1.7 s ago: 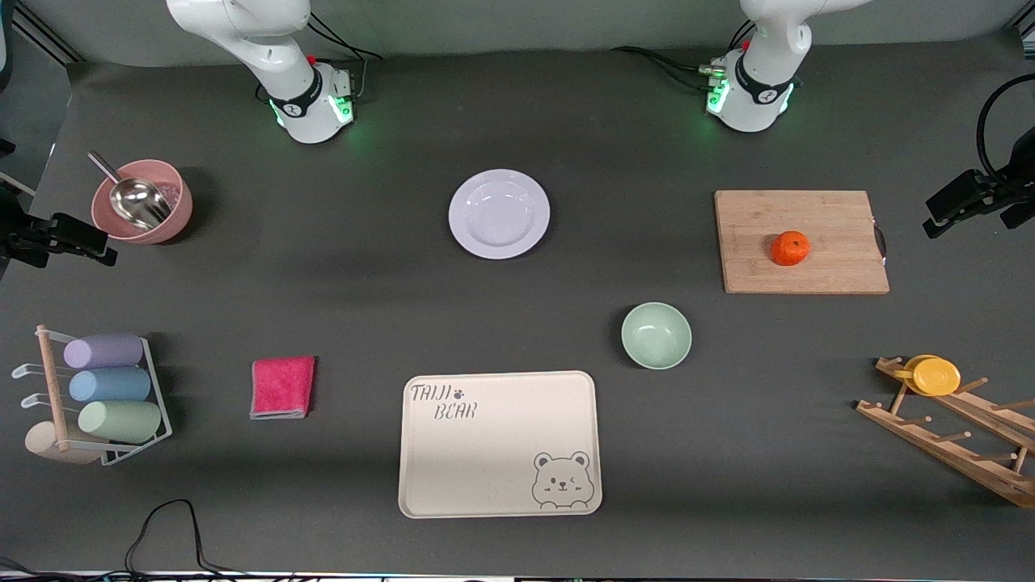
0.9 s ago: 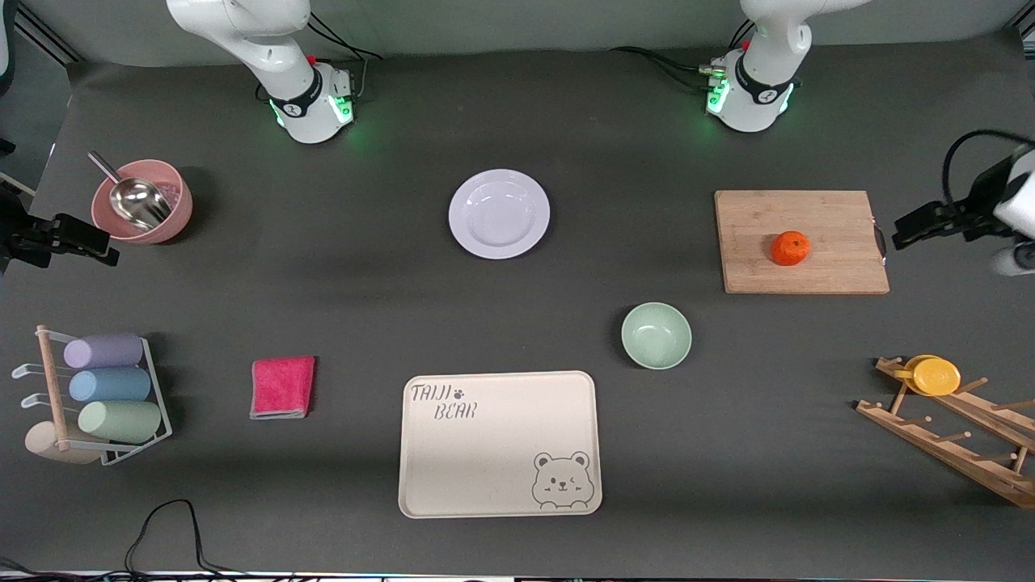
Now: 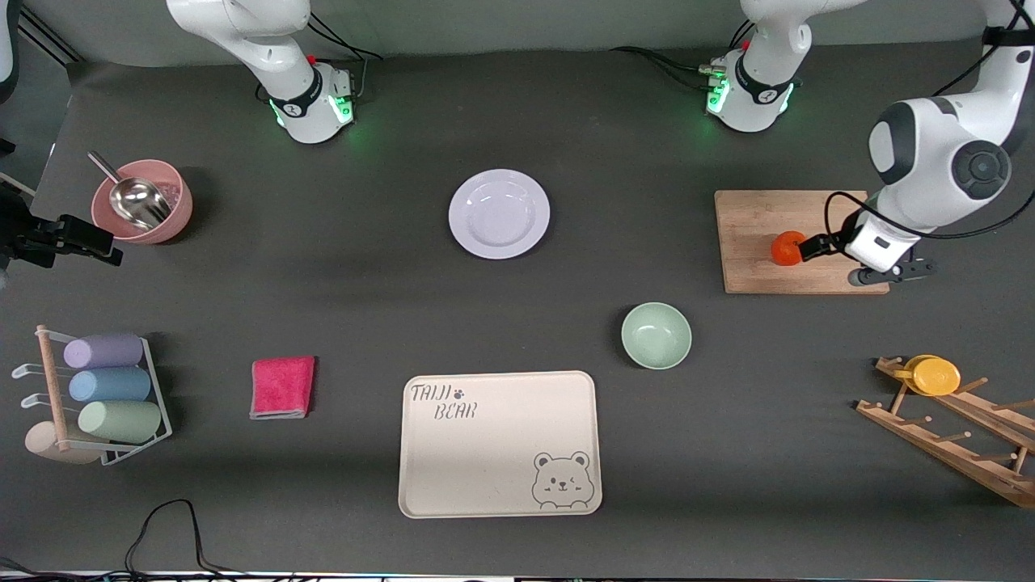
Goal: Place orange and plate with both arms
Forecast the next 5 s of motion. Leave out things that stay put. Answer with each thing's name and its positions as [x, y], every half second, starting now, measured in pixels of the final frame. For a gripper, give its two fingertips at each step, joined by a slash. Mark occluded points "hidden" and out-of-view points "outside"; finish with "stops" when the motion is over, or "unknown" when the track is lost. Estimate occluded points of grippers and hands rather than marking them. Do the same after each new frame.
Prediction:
orange: [789, 247] [789, 247] [789, 248] [787, 249] [784, 251] [766, 243] [746, 234] [630, 206] [557, 206] [519, 213] [510, 217]
robot's left gripper: [806, 258]/[850, 251] [779, 246]/[821, 238] [766, 243]/[807, 237] [764, 244]/[804, 240] [766, 246]/[802, 243] [773, 251]/[803, 248] [739, 231]/[773, 228] [616, 198]/[651, 191] [529, 194]/[559, 182] [495, 215]/[520, 201] [493, 219]/[516, 204]
robot's right gripper: [55, 261]/[118, 260] [58, 261]/[120, 259] [93, 234]/[152, 232] [134, 185]/[191, 181] [171, 167]/[223, 162] [239, 174]/[284, 166] [308, 194]/[338, 179] [358, 207]/[373, 187] [378, 224]/[387, 205] [392, 231]/[400, 212] [401, 230]/[405, 220]

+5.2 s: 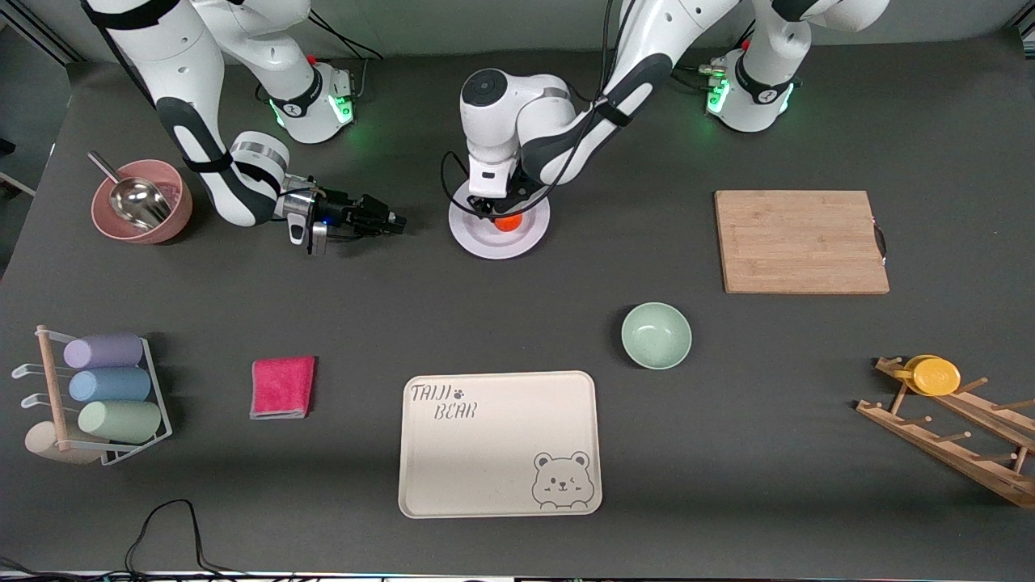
orange: [508, 217] [505, 221] [503, 223] [503, 223] [503, 223] [503, 223] [505, 220] [508, 224] [504, 216] [489, 248] [488, 342]
pale lavender plate: [500, 213] [500, 213] [500, 213] [500, 213] [500, 213] [500, 213] [501, 212] [504, 216] [500, 209] [484, 238] [483, 330]
robot's left gripper: [490, 218]/[513, 202] [485, 221]/[518, 199] [506, 254]/[544, 235] [606, 274]/[656, 258] [796, 259]/[860, 254] [895, 251]/[965, 248] [880, 235]/[952, 240] [902, 233]/[966, 236] [912, 213]/[977, 213] stops
robot's right gripper: [403, 229]/[406, 223] [404, 229]/[407, 223] [424, 225]/[426, 219] [435, 225]/[437, 218] [452, 223]/[454, 217] [457, 224]/[460, 217] [459, 221]/[460, 221] [462, 224]/[462, 223] [450, 214]/[450, 213] [435, 243]/[435, 242] [429, 353]/[429, 353]

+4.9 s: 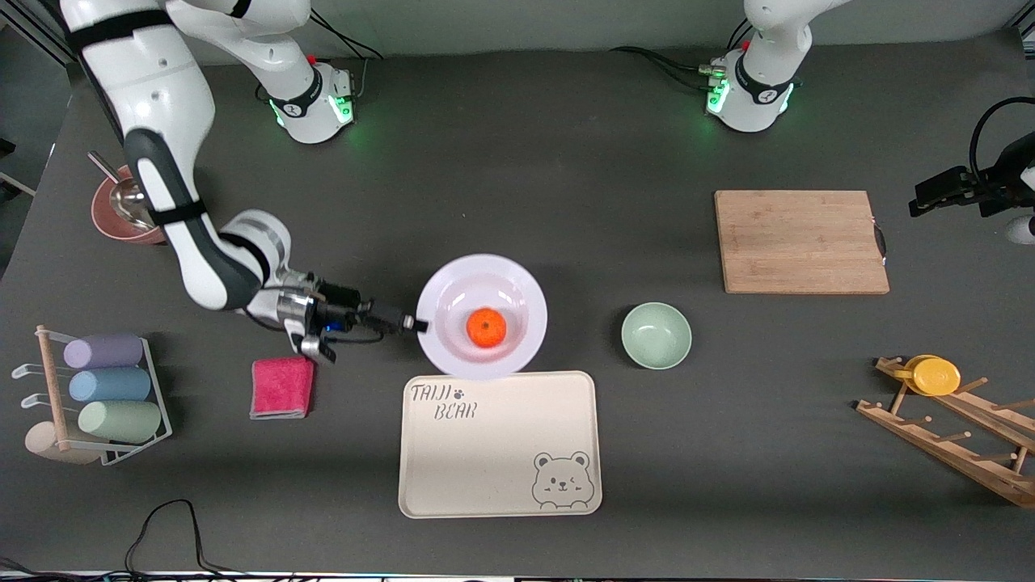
orange: [487, 328] [492, 393] [496, 437] [500, 442] stops
pale lavender plate: [482, 317] [488, 381] [493, 426] [496, 432] stops
robot's right gripper: [429, 332]/[429, 332] [433, 413]/[433, 413] [439, 437]/[439, 437] [445, 444]/[445, 444] [449, 443]/[449, 443] [448, 443]/[449, 443] [444, 446]/[447, 442] [423, 440]/[428, 438] [365, 410]/[377, 406] [282, 347]/[309, 339] [169, 265]/[212, 257]

